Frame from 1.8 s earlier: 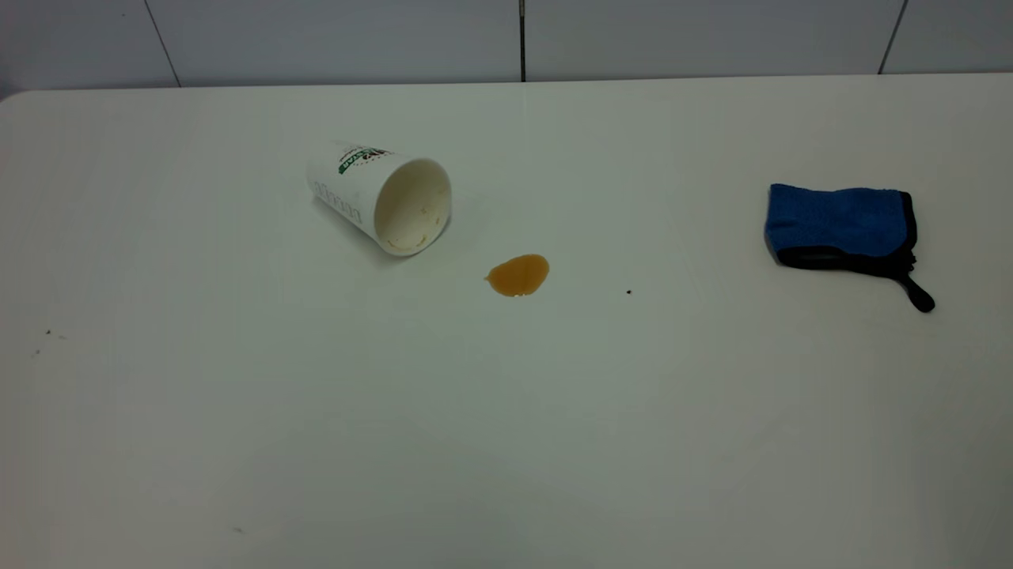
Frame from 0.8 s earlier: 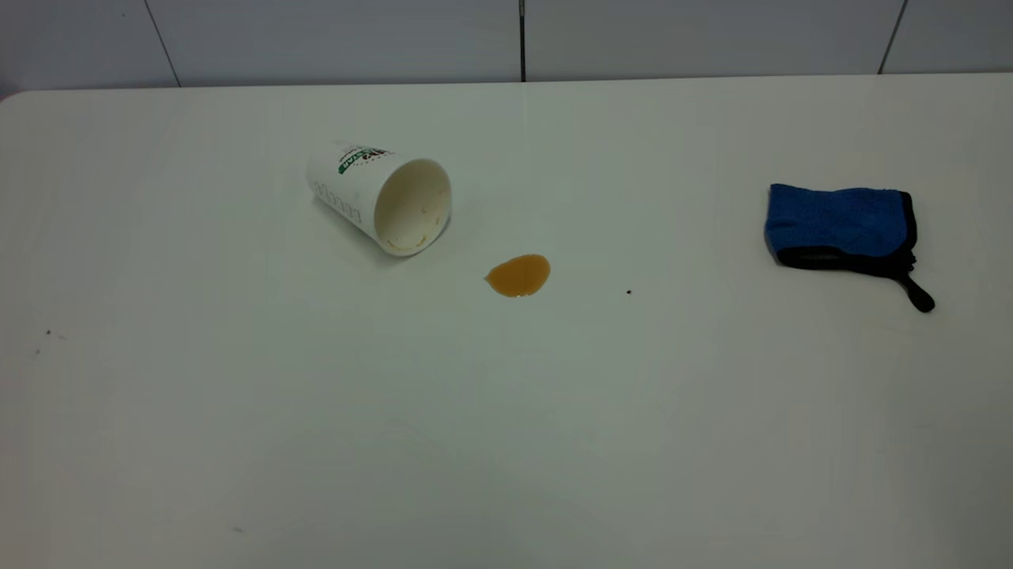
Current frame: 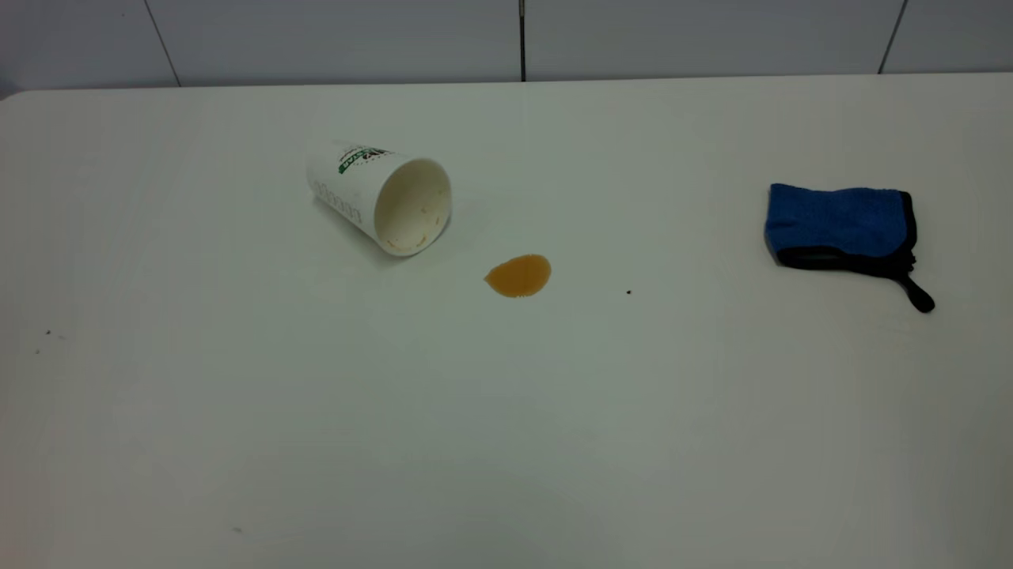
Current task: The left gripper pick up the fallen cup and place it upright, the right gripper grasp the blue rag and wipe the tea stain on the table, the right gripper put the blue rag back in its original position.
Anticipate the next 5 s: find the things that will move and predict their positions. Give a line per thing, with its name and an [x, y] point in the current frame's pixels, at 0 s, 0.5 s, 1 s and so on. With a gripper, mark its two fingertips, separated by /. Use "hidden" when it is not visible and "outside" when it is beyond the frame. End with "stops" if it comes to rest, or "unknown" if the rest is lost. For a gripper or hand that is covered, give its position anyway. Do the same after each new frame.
white paper cup: [381, 198] [381, 198] [381, 198] [381, 198] [381, 198] [381, 198] [371, 193] [356, 151] [323, 78] [353, 110] [385, 156]
robot's left gripper: outside outside outside [205, 46]/[246, 104] [356, 136]/[381, 188] [395, 140]/[414, 190] [375, 122]/[393, 168] [368, 131]/[369, 133] outside [298, 69]/[300, 69] [351, 134]/[353, 134]

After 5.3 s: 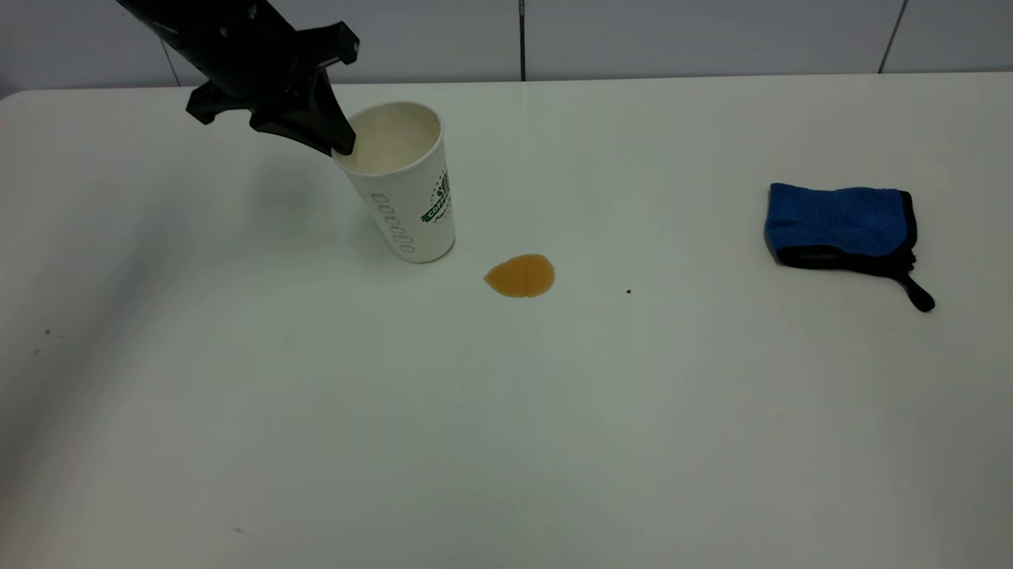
robot's left gripper: [350, 149]/[352, 148] [333, 155]/[369, 142] [309, 100]/[356, 87] outside outside outside outside stops

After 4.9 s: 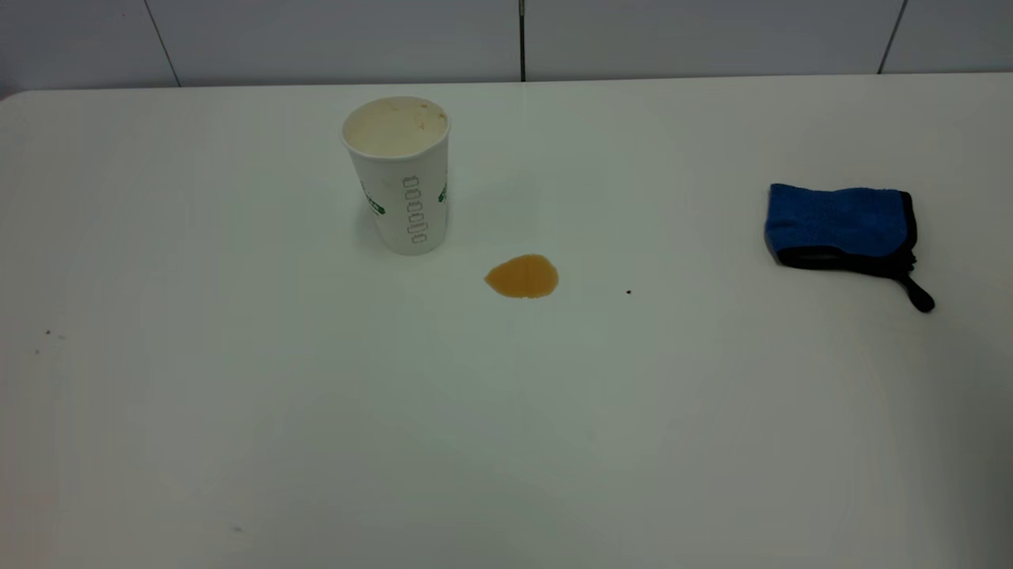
blue rag with black trim: [844, 231] [844, 231] [844, 231] [844, 231] [844, 231] [838, 233] [769, 207] [637, 207] [534, 242] [527, 284] [553, 284]
robot's right gripper: outside [921, 44]/[993, 17] [815, 137]/[873, 117] [801, 181]/[859, 161] [824, 212]/[881, 195] [813, 235]/[860, 223] [795, 214]/[800, 213] [646, 183]/[650, 181] [537, 221]/[541, 219] [539, 263]/[544, 260] [483, 270]/[487, 268]

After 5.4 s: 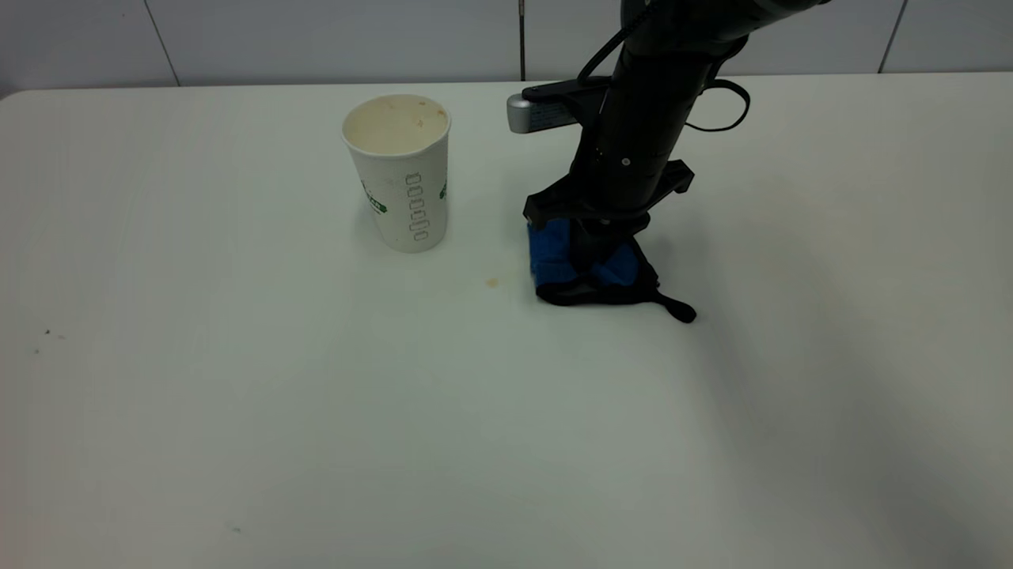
blue rag with black trim: [592, 264] [524, 278] [655, 248] [829, 226] [833, 234] stops
robot's right gripper: [580, 258]/[585, 257] [507, 268]/[512, 266] [650, 244]/[655, 243] [823, 218]/[829, 218] [809, 209]/[875, 207] outside outside outside stops

